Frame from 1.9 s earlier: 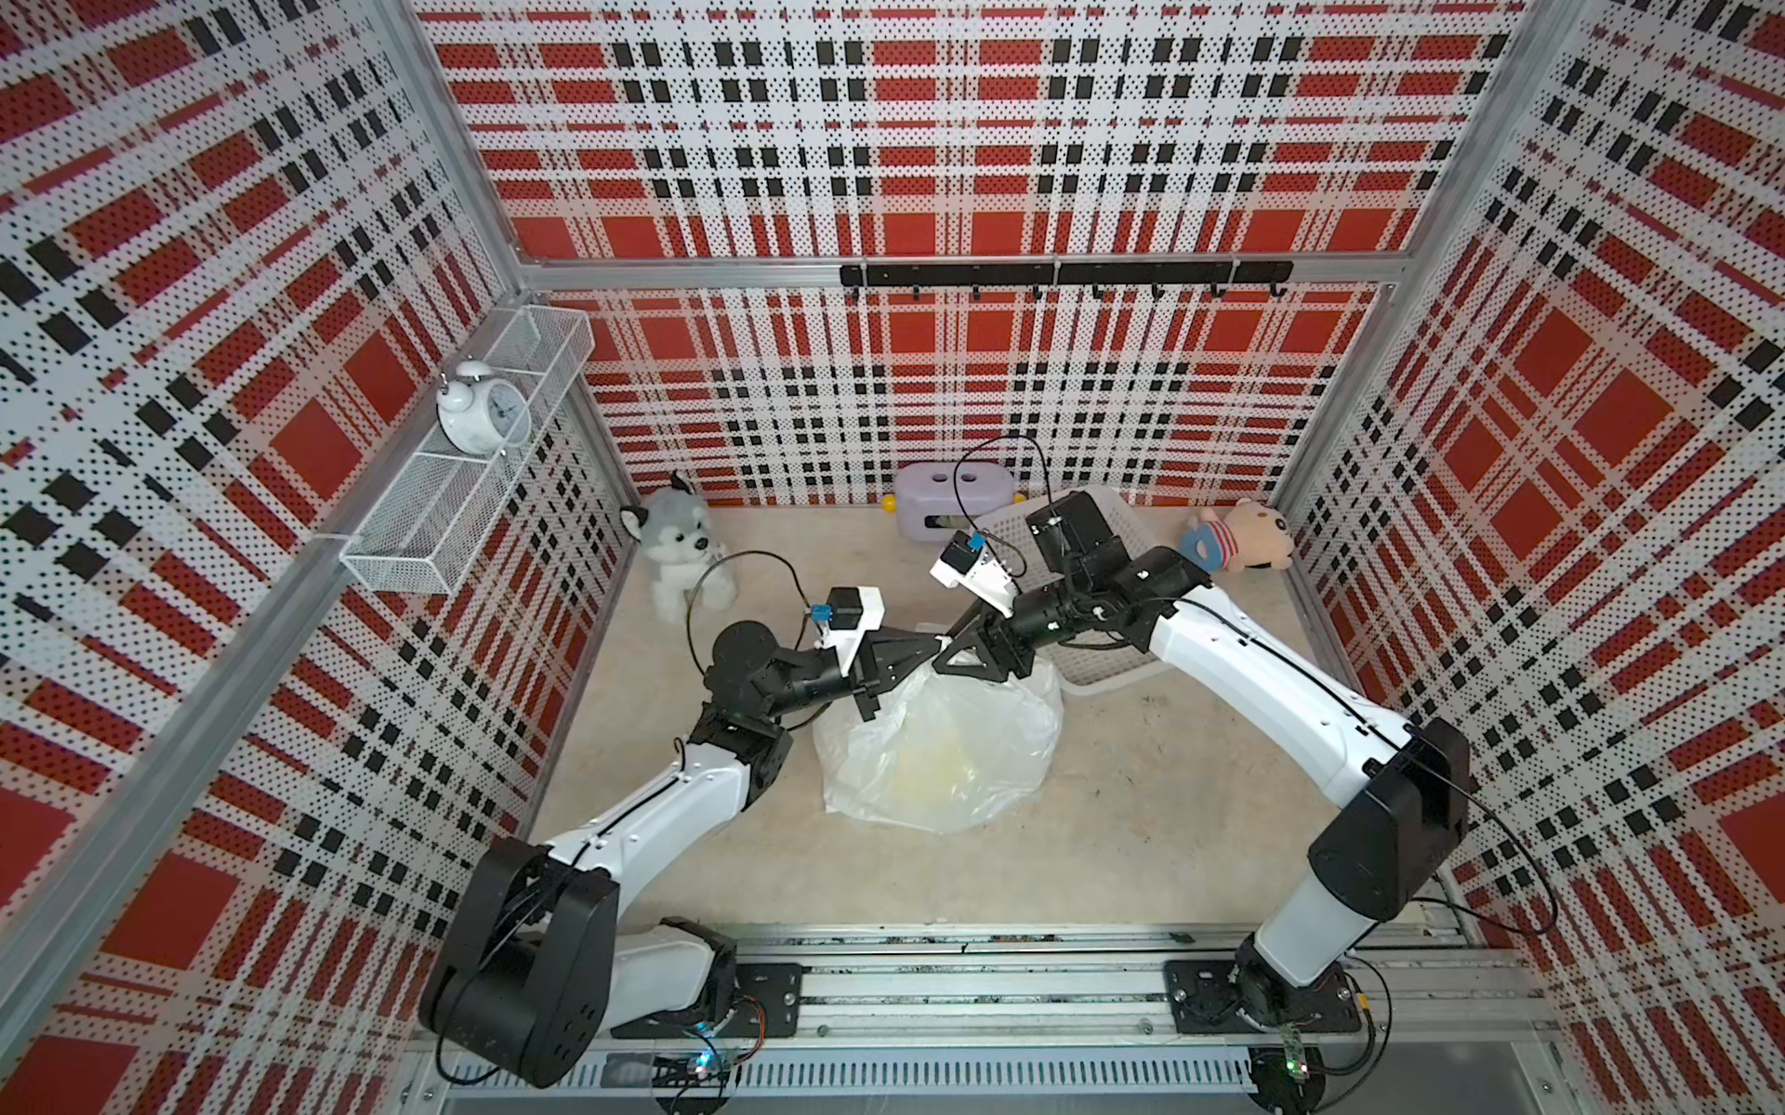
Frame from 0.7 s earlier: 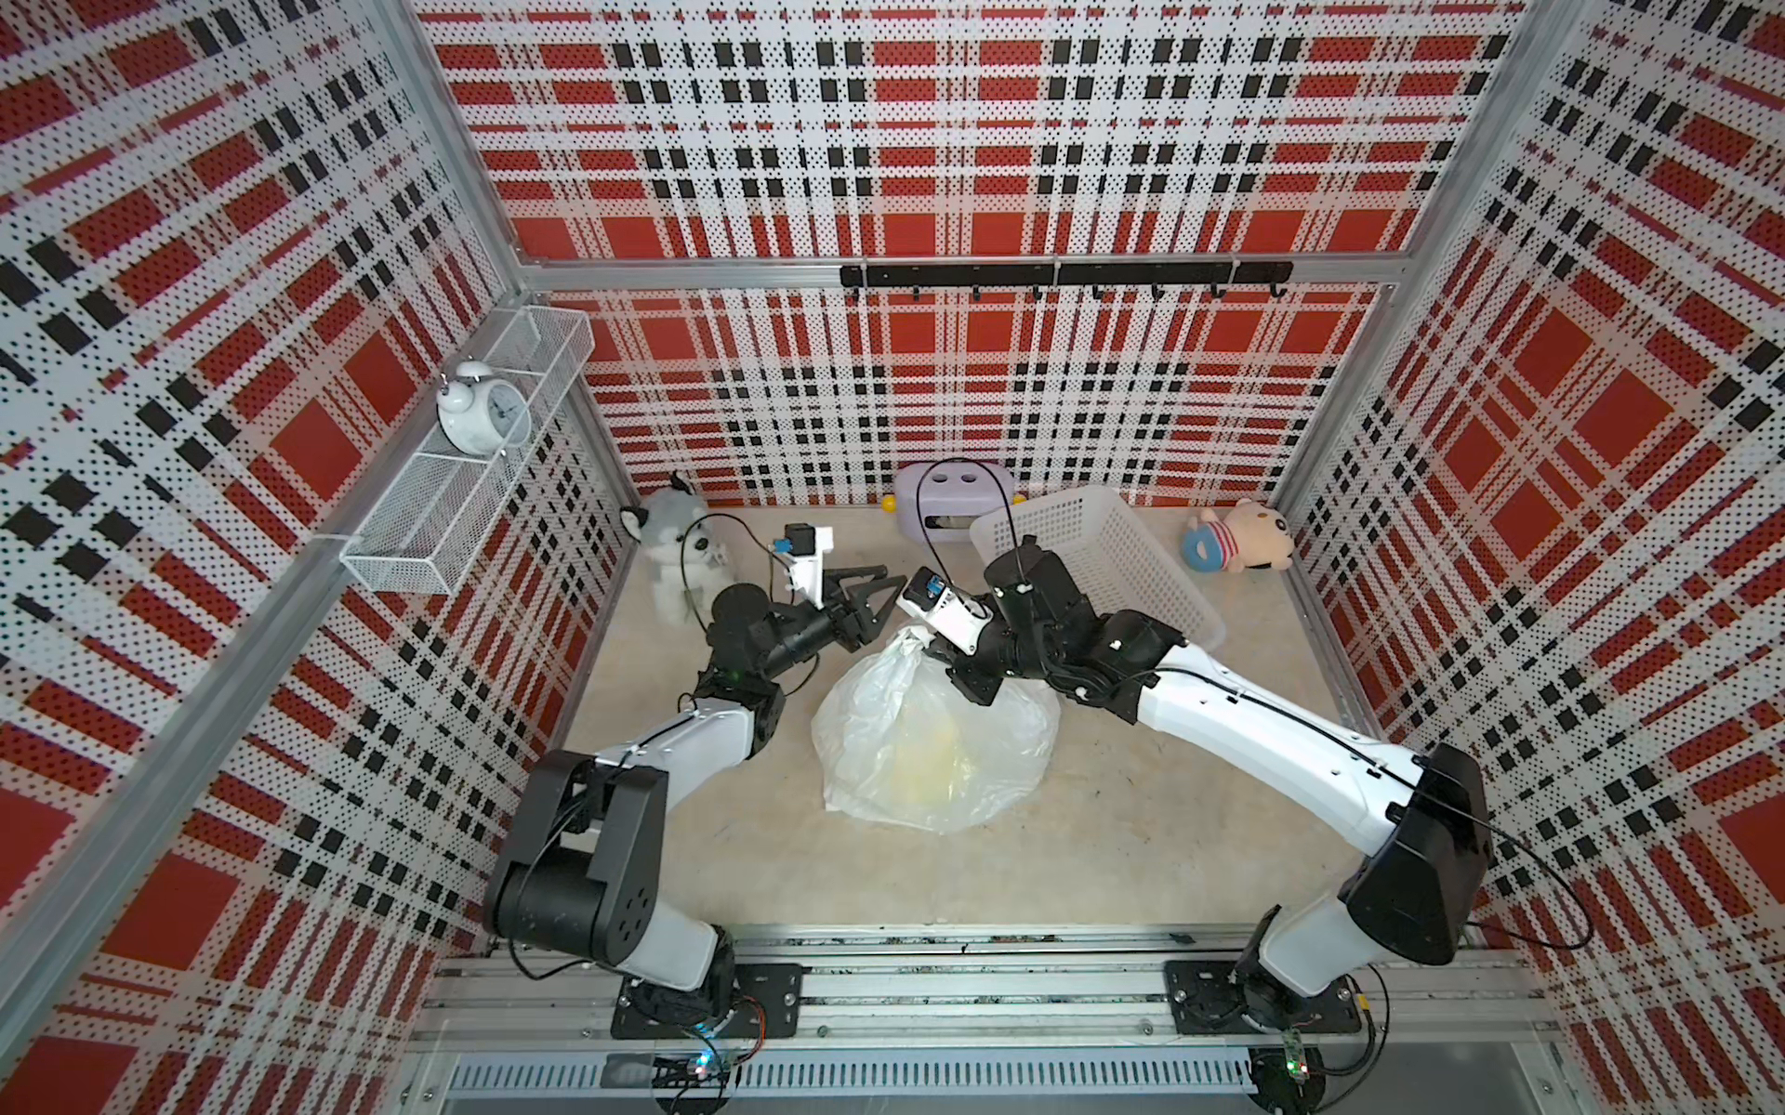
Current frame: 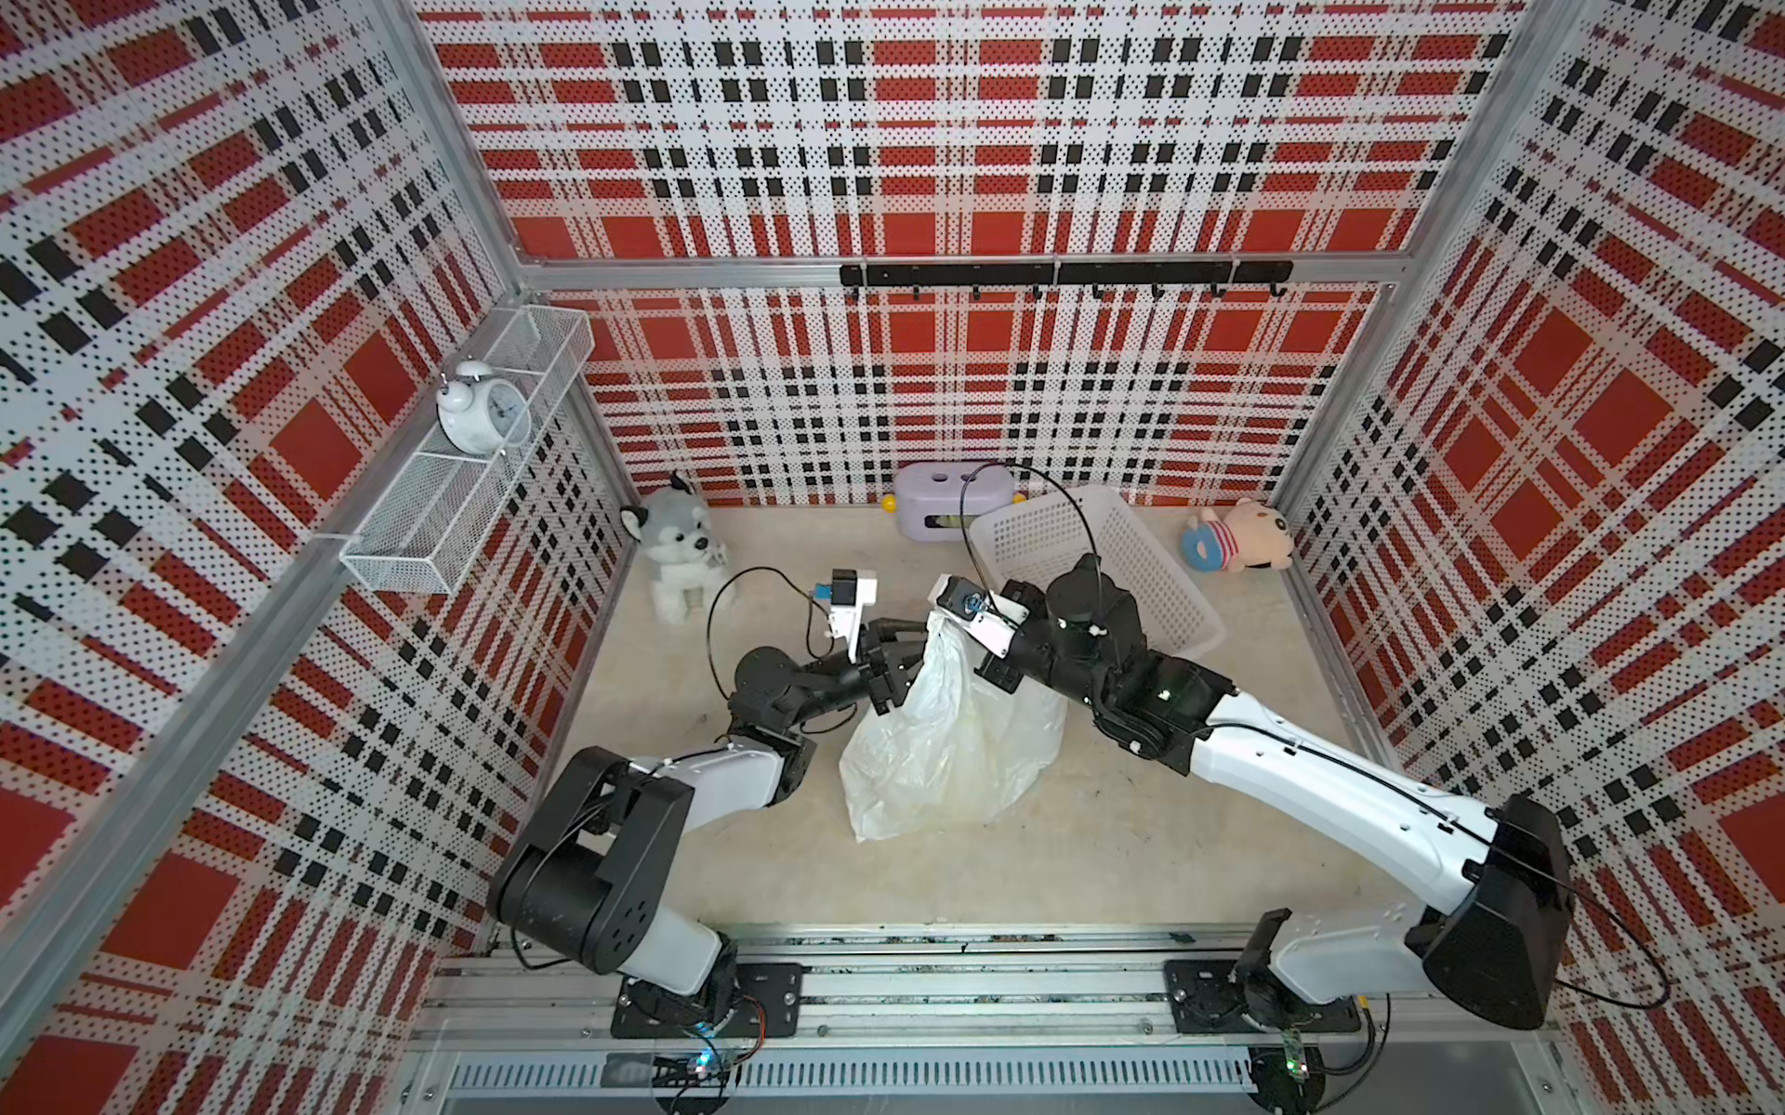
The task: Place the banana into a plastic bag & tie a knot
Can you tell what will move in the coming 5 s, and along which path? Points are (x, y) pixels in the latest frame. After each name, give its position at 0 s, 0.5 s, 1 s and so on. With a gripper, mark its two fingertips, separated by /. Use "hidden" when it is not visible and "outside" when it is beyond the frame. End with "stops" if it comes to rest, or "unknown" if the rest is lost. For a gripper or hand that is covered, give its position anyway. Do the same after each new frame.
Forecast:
robot's left gripper: (950, 632)/(956, 649) (941, 639)/(944, 651) (872, 606)/(891, 615) (902, 625)/(916, 638) (908, 603)/(928, 613) (921, 632)/(945, 640) (912, 657)/(932, 663) (927, 677)/(928, 677) (917, 670)/(918, 670) (919, 653)/(921, 654) (926, 651)/(927, 652)
robot's right gripper: (950, 609)/(952, 605) (948, 596)/(951, 592) (938, 631)/(941, 627) (927, 648)/(929, 645) (923, 664)/(925, 661) (923, 658)/(926, 655) (920, 658)/(922, 655) (922, 654)/(924, 652) (920, 677)/(968, 616) (955, 659)/(979, 624) (927, 691)/(934, 687)

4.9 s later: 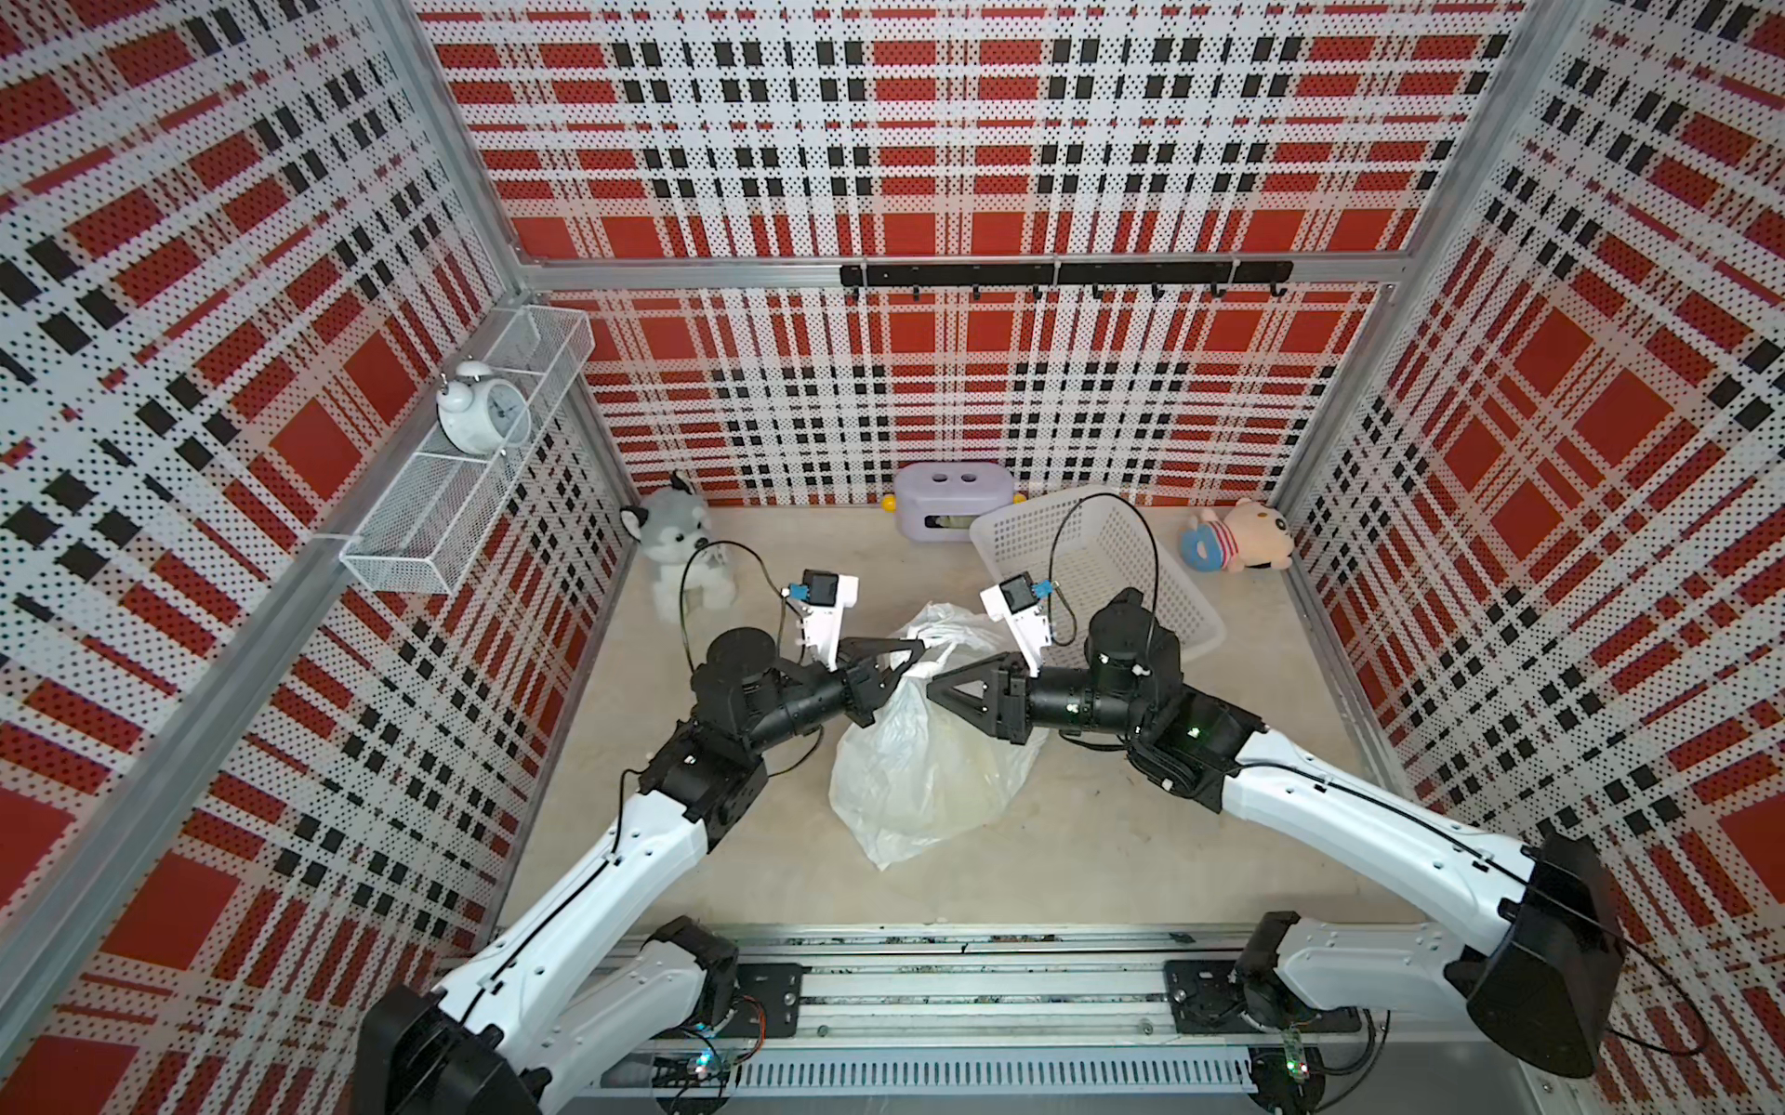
robot's right gripper: (928, 691)/(935, 684) (951, 650)/(967, 664) (961, 625)/(970, 651) (937, 635)/(948, 664) (927, 629)/(945, 667) (935, 622)/(959, 663) (922, 620)/(945, 662) (914, 620)/(935, 658) (910, 621)/(926, 651) (906, 624)/(918, 647) (907, 633)/(908, 636)

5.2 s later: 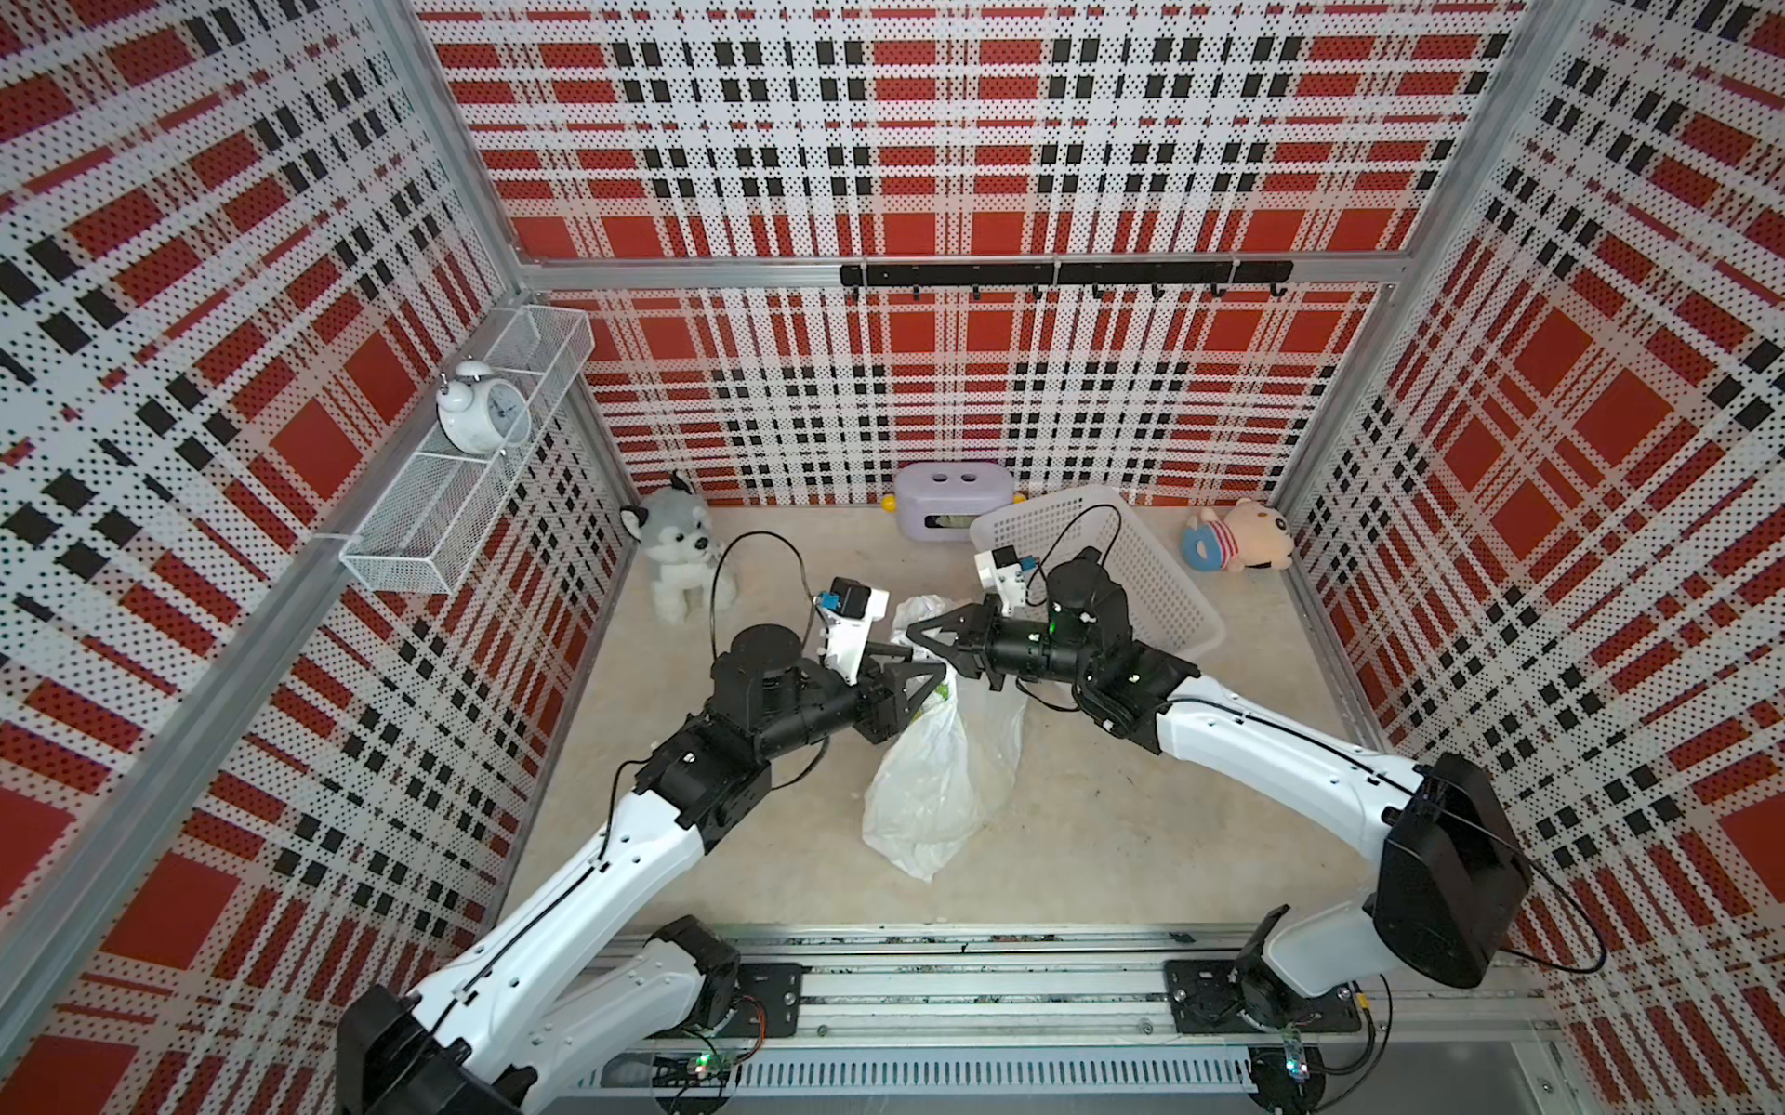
robot's left gripper: (919, 656)/(945, 672) (865, 638)/(890, 651) (884, 651)/(897, 659) (898, 648)/(908, 653) (904, 646)/(916, 651) (920, 641)/(926, 645) stops
robot's right gripper: (907, 633)/(909, 635) (917, 633)/(917, 634) (923, 633)/(923, 634) (922, 633)/(923, 634) (922, 631)/(923, 632) (923, 635)/(923, 636) (924, 632)/(925, 636) (937, 636)/(943, 646) (952, 667)/(957, 675) (934, 664)/(940, 672) (926, 663)/(928, 663)

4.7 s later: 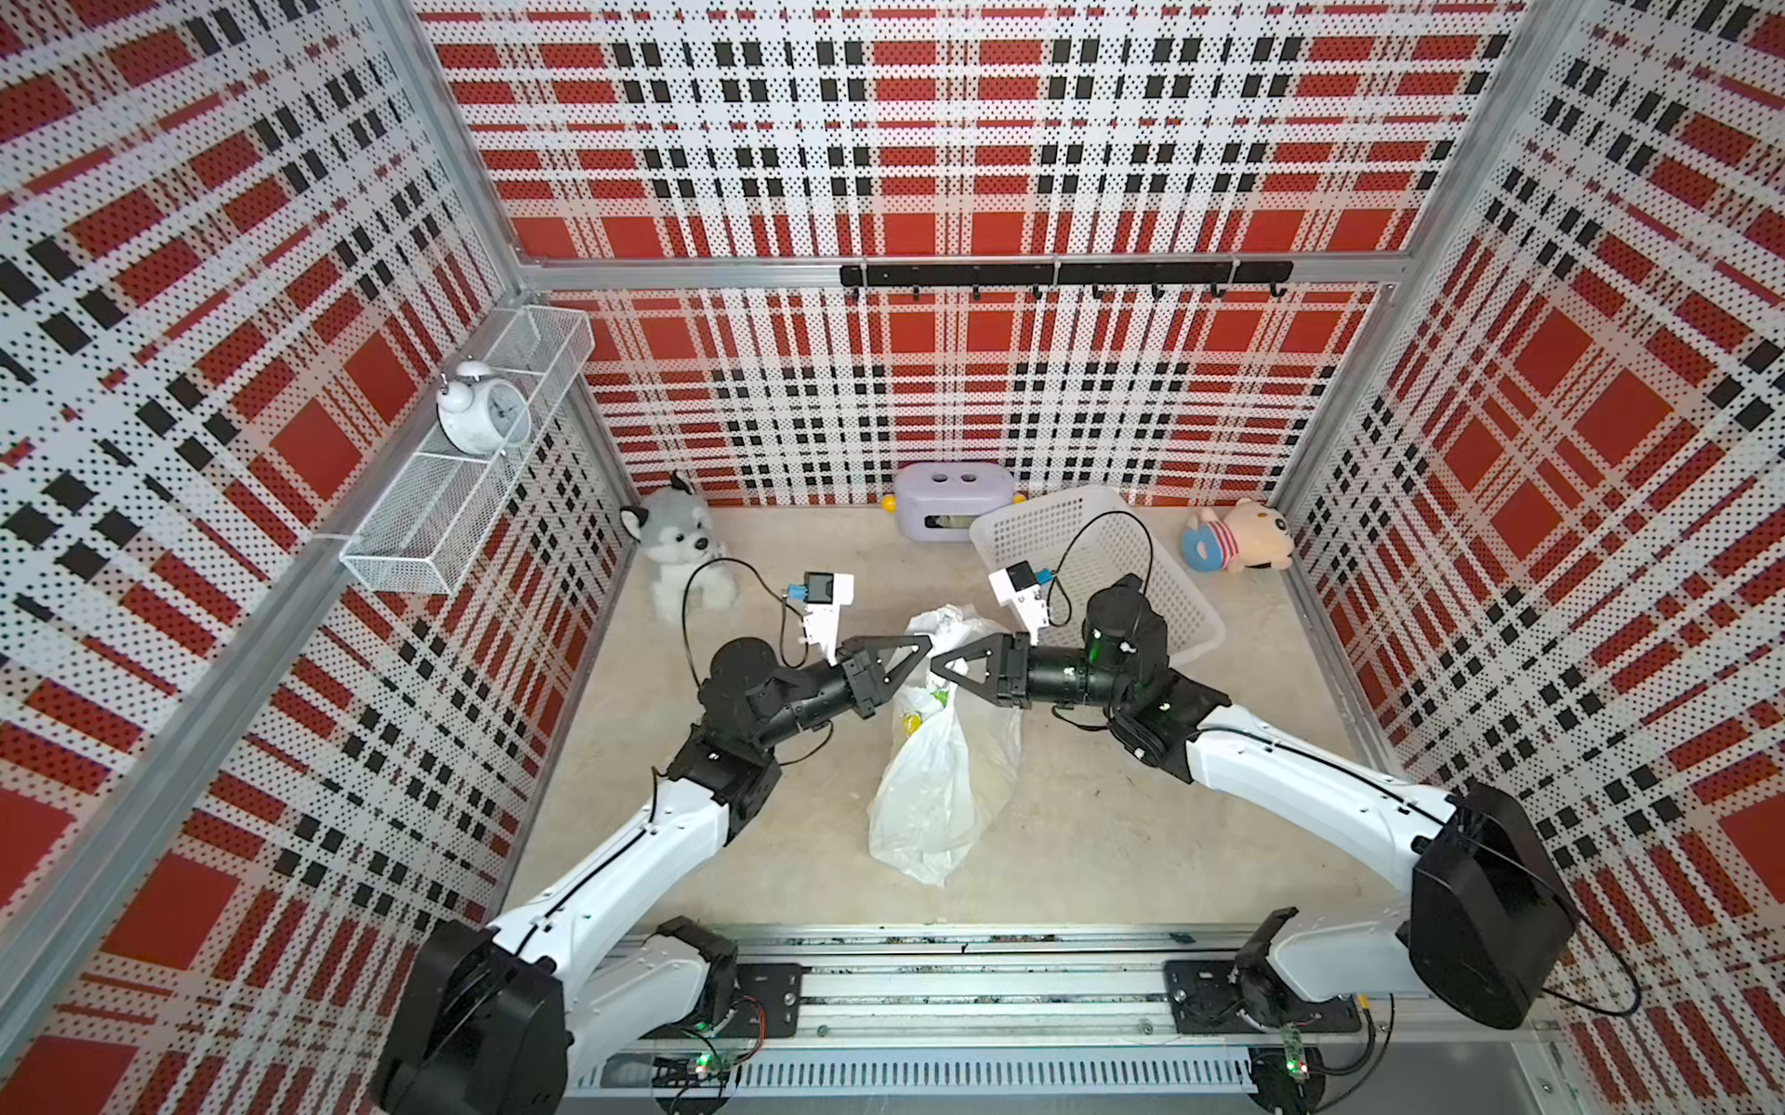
robot's right gripper: (931, 667)/(934, 670) (924, 660)/(928, 659) (952, 652)/(956, 649) (945, 670)/(986, 648) (1003, 658)/(1018, 655) (960, 662)/(973, 660) (947, 661)/(960, 660) (936, 668)/(951, 664) (922, 662)/(937, 656) (913, 655)/(914, 655) (955, 669)/(957, 668)

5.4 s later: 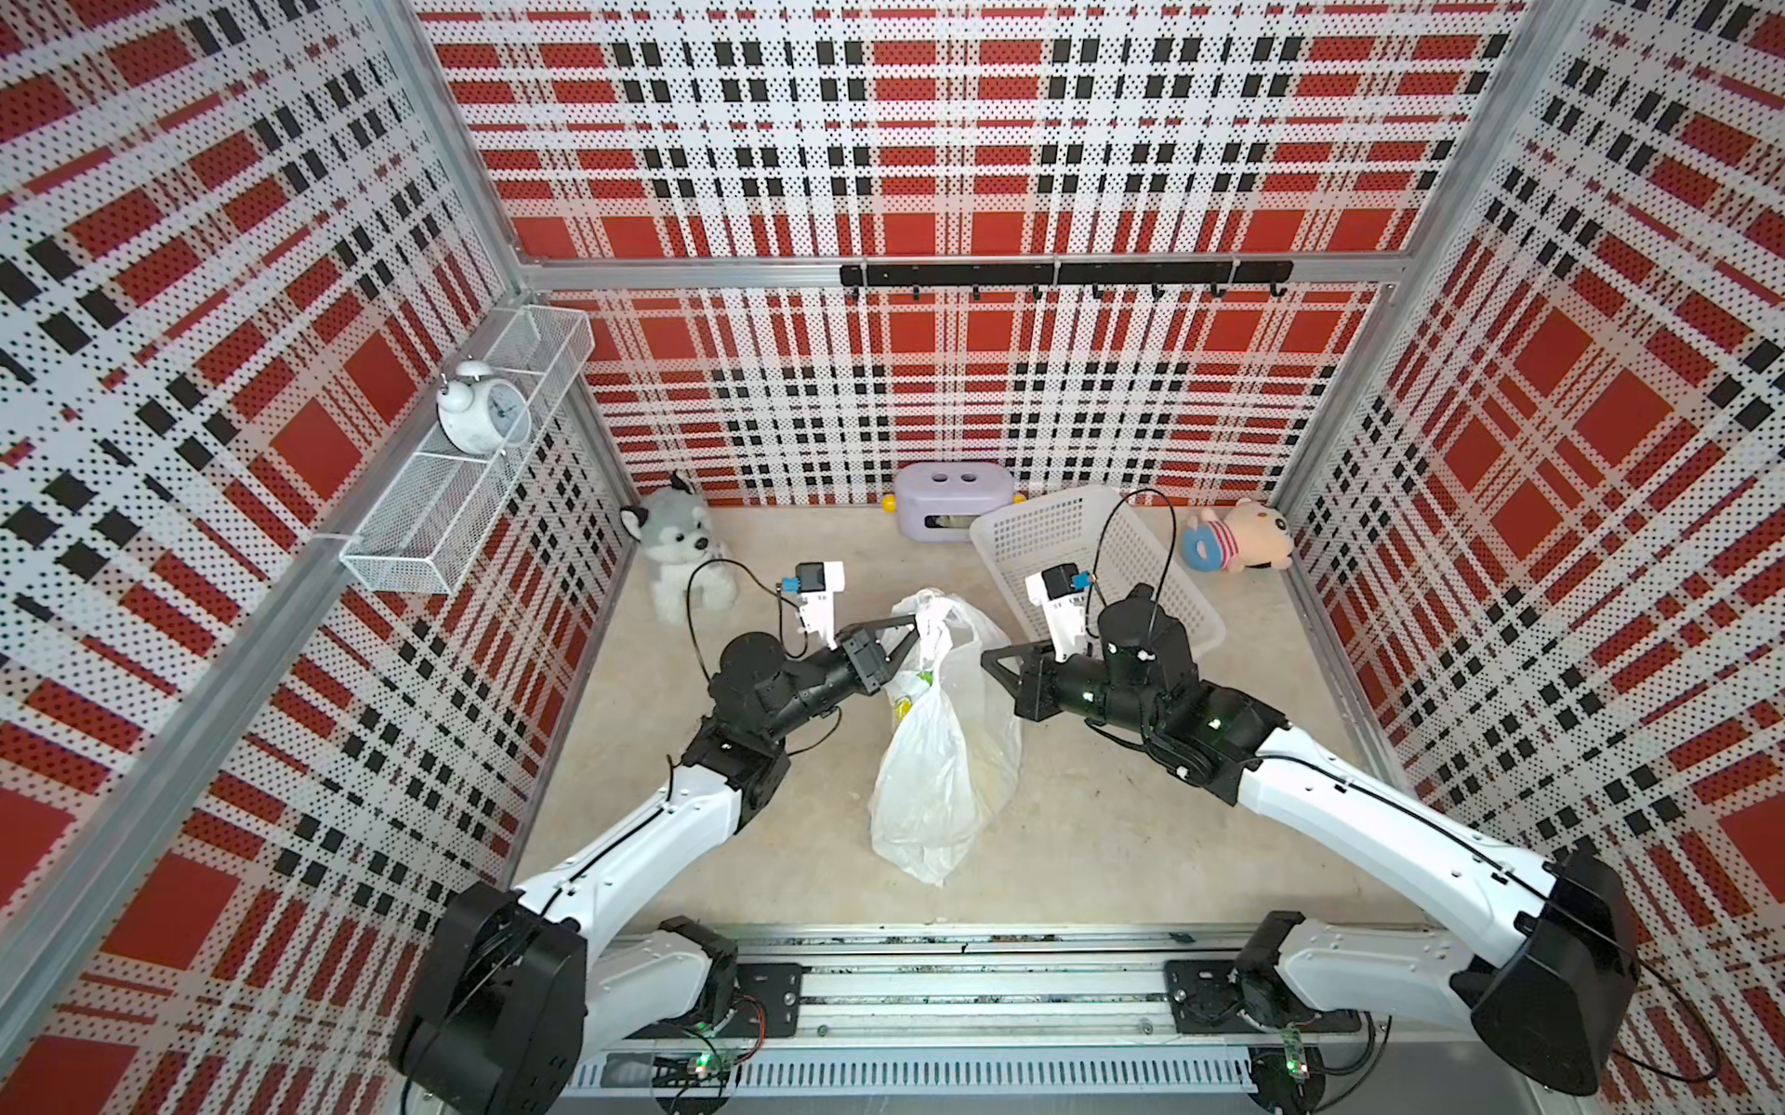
white plastic bag: (946, 744) (946, 747) (946, 747) (946, 747) (946, 747) (946, 745) (946, 747) (949, 749) (949, 741) (924, 712) (900, 682)
robot's left gripper: (922, 621)/(923, 621) (937, 630)/(937, 630) (938, 631)/(939, 631) (941, 633)/(942, 633) (942, 633)/(943, 633) (942, 632)/(942, 632) (941, 632)/(942, 632) (927, 629)/(928, 629) (890, 626)/(891, 626) (796, 597)/(797, 597) (790, 595)/(792, 594)
robot's right gripper: (981, 661)/(983, 661) (932, 677)/(941, 673) (926, 671)/(934, 666) (934, 686)/(944, 679) (928, 672)/(939, 666) (933, 660)/(940, 659) (947, 658)/(948, 658) (984, 704)/(985, 704) (1035, 697)/(1037, 697) (1105, 690)/(1108, 691) (1054, 679)/(1066, 683)

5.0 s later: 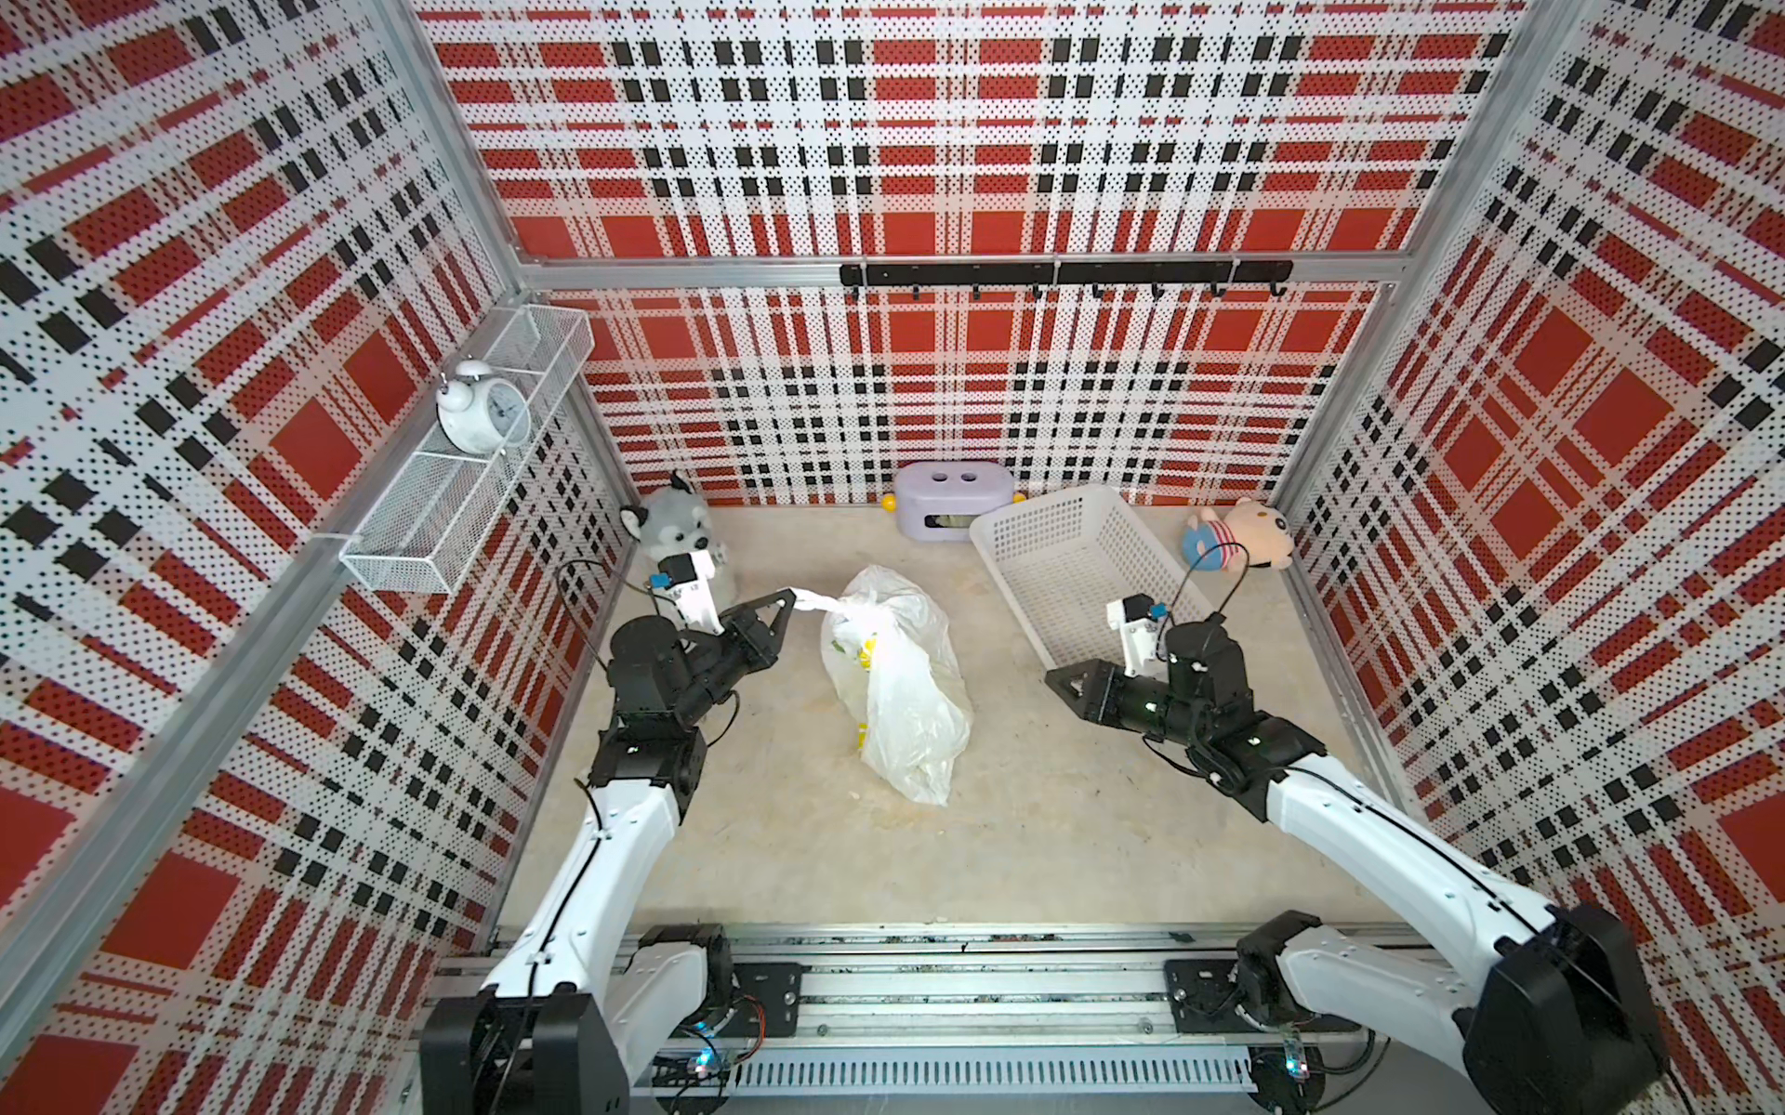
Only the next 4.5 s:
white plastic bag: (898, 680) (900, 686) (902, 692) (904, 697) (913, 697) (935, 700) stops
robot's left gripper: (792, 597)/(793, 596) (828, 627)/(829, 626) (834, 633)/(835, 632) (833, 633)/(834, 632) (807, 626)/(808, 626) (830, 677)/(831, 676) (751, 628)/(806, 601) (662, 678)/(728, 641) (658, 700)/(729, 675) (674, 665)/(744, 646)
robot's right gripper: (1045, 678)/(1058, 682) (938, 671)/(962, 671) (917, 695)/(947, 687) (912, 689)/(919, 686) (985, 663)/(988, 662) (1029, 694)/(1032, 694) (1061, 645)/(1124, 642) (1163, 664)/(1242, 670) (1194, 661)/(1269, 678) (1178, 640)/(1252, 650)

